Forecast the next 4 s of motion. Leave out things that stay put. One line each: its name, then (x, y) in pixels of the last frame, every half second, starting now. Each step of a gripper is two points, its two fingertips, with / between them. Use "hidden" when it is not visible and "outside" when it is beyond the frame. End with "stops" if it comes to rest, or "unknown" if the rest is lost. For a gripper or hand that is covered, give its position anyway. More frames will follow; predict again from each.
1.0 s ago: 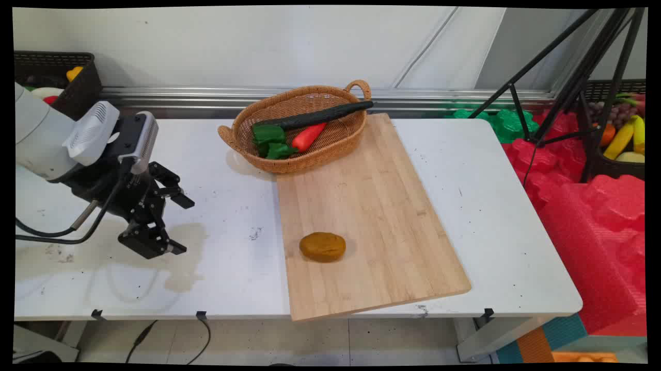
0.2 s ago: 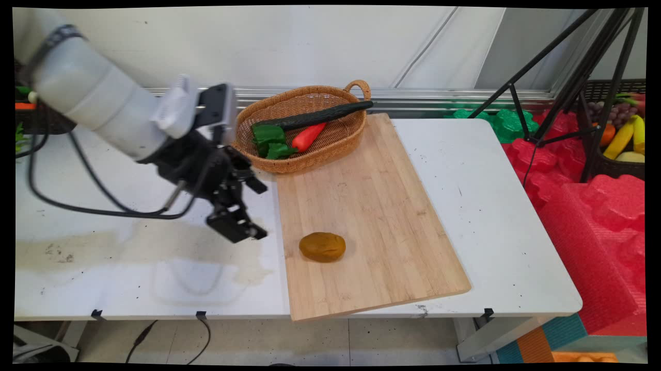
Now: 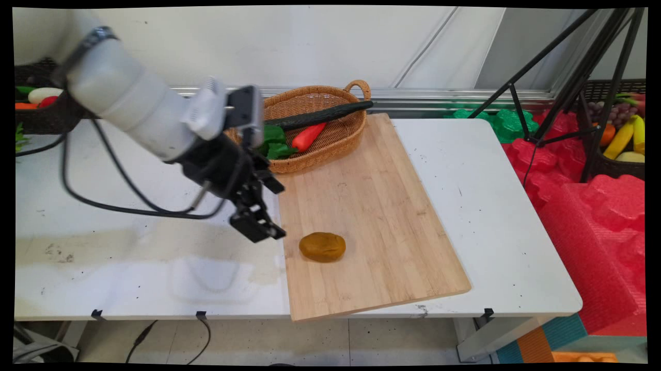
brown potato: (322, 247) (322, 247) (322, 247) (322, 247) (324, 236) (331, 175) (336, 113) (324, 87) (320, 91)
black robot gripper: (284, 234)/(283, 189) (312, 245)/(310, 201) (326, 259)/(324, 215) (330, 266)/(329, 227) (330, 249)/(329, 224) (339, 191)/(338, 164) (344, 131)/(341, 104) (335, 102)/(329, 80) (330, 104)/(324, 85)

